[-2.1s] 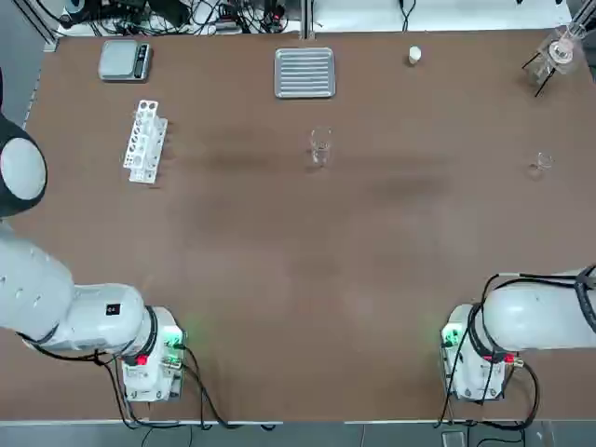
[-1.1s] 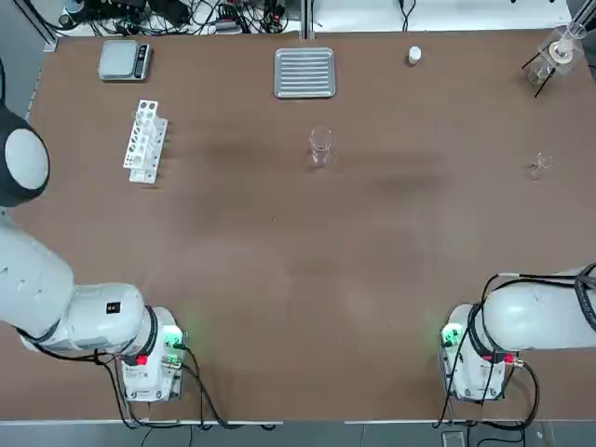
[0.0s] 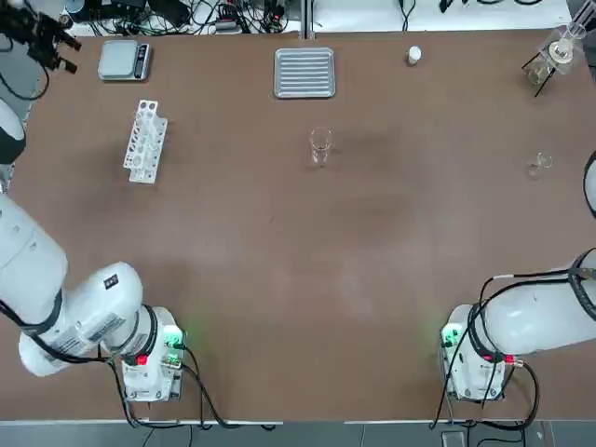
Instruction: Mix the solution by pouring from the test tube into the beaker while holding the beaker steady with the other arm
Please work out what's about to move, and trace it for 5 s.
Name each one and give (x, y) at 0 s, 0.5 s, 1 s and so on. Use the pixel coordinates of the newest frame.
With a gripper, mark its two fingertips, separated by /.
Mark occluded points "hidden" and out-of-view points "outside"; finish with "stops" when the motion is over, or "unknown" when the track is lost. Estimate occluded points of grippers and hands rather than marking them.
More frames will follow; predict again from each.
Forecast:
left gripper: (80, 46)/(75, 71) (101, 73)/(95, 99) (125, 96)/(118, 122) (139, 107)/(133, 131) (145, 110)/(140, 132) (150, 116)/(145, 137) (149, 117)/(145, 134) (148, 119)/(145, 131) (147, 120)/(145, 129) (146, 119)/(144, 125) (144, 115)/(143, 122)
right gripper: (442, 11)/(465, 3) (416, 35)/(417, 40) (387, 42)/(387, 66) (369, 80)/(371, 108) (360, 119)/(361, 145) (345, 143)/(346, 170) (341, 136)/(340, 162) (338, 132)/(337, 158) (335, 129)/(334, 155) (332, 130)/(331, 156) (331, 133)/(330, 160)

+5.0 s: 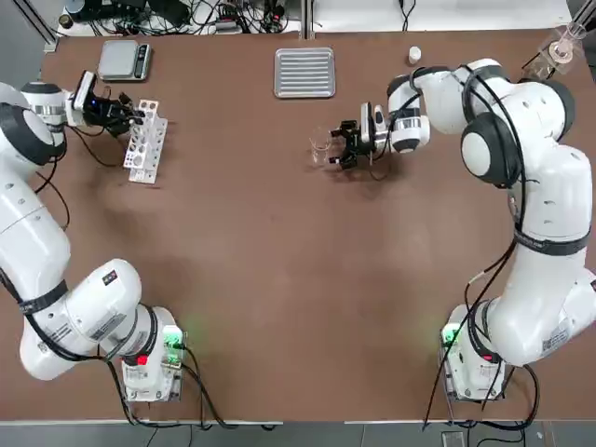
glass test tube: (142, 123) (139, 118) (138, 116) (138, 115) (137, 114) (136, 113) (135, 111) (132, 105) (131, 101) (142, 91) (161, 84)
left gripper: (144, 115)/(143, 122) (141, 109)/(139, 117) (140, 107)/(138, 115) (139, 105)/(137, 114) (139, 105)/(137, 113) (138, 103)/(136, 112) (137, 101)/(134, 110) (134, 95)/(131, 104) (132, 89)/(129, 97) (145, 77)/(141, 85) (167, 69)/(164, 77)
right gripper: (331, 133)/(330, 160) (329, 137)/(327, 165) (328, 140)/(325, 168) (327, 142)/(324, 170) (326, 141)/(322, 168) (324, 141)/(320, 168) (323, 142)/(320, 169) stops

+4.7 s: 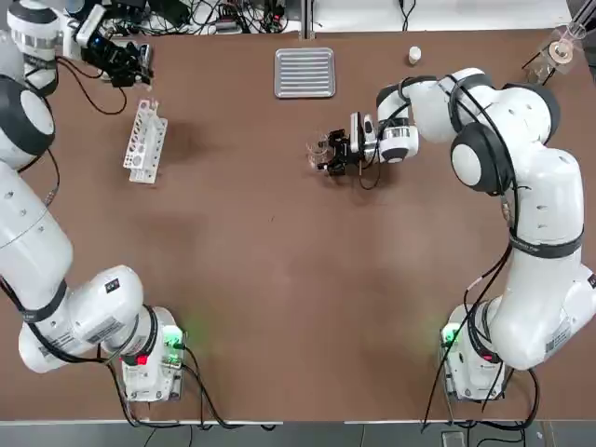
glass test tube: (149, 88) (170, 82) (207, 88) (235, 101) (259, 115) (277, 129) (286, 132) (291, 132) stops
left gripper: (153, 75)/(149, 82) (177, 66)/(173, 75) (218, 72)/(214, 80) (248, 89)/(244, 96) (273, 107)/(269, 114) (288, 124)/(284, 130) (294, 133)/(292, 141) (299, 130)/(298, 137) stops

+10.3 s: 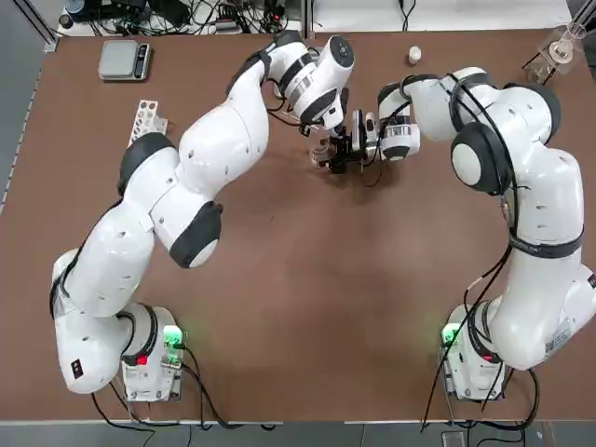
glass test tube: (302, 124) (287, 107) (259, 77) (217, 51) (182, 51) (155, 69) (136, 94) (130, 106) (128, 114) stops
left gripper: (308, 129)/(304, 135) (293, 108)/(291, 114) (267, 75)/(266, 83) (231, 46)/(228, 53) (195, 38)/(191, 46) (165, 54)/(161, 62) (141, 80)/(138, 88) (131, 91)/(128, 101) (128, 99)/(125, 109) (128, 102)/(126, 112) (129, 104)/(127, 114)
right gripper: (320, 142)/(319, 164) (320, 141)/(319, 164) (321, 140)/(320, 163) (323, 138)/(322, 165) (326, 134)/(324, 162) (332, 123)/(330, 151) (340, 108)/(339, 136) (351, 96)/(348, 122) (363, 74)/(358, 97) (369, 61)/(365, 77) (372, 50)/(371, 58)

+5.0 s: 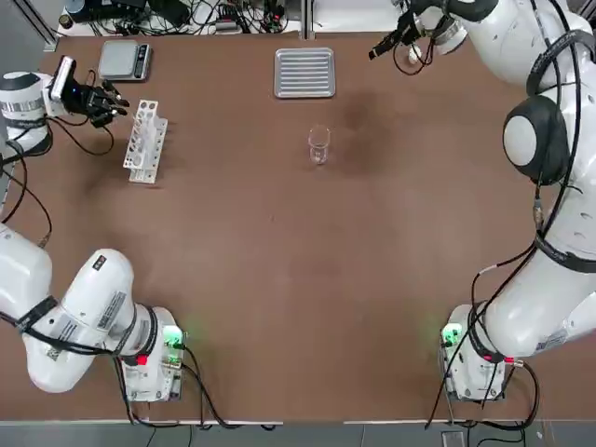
glass test tube: (129, 118) (131, 118) (133, 119) (137, 121) (139, 123) (141, 125) (142, 128) stops
left gripper: (129, 104)/(127, 114) (131, 104)/(128, 113) (133, 105)/(130, 114) (137, 109)/(135, 117) (140, 113)/(138, 121) (143, 117)/(141, 125) (145, 120)/(143, 129) (147, 124)/(145, 132) (148, 124)/(146, 133) (149, 124)/(145, 138) (149, 122)/(144, 140)
right gripper: (372, 50)/(371, 58) (369, 39)/(377, 41) (372, 38)/(395, 43) (385, 39)/(411, 45) (392, 31)/(421, 38) (408, 18)/(438, 27) (452, 9)/(485, 14) (503, 0)/(540, 1) (524, 7)/(562, 11) (524, 16)/(562, 16) (523, 15)/(561, 15)

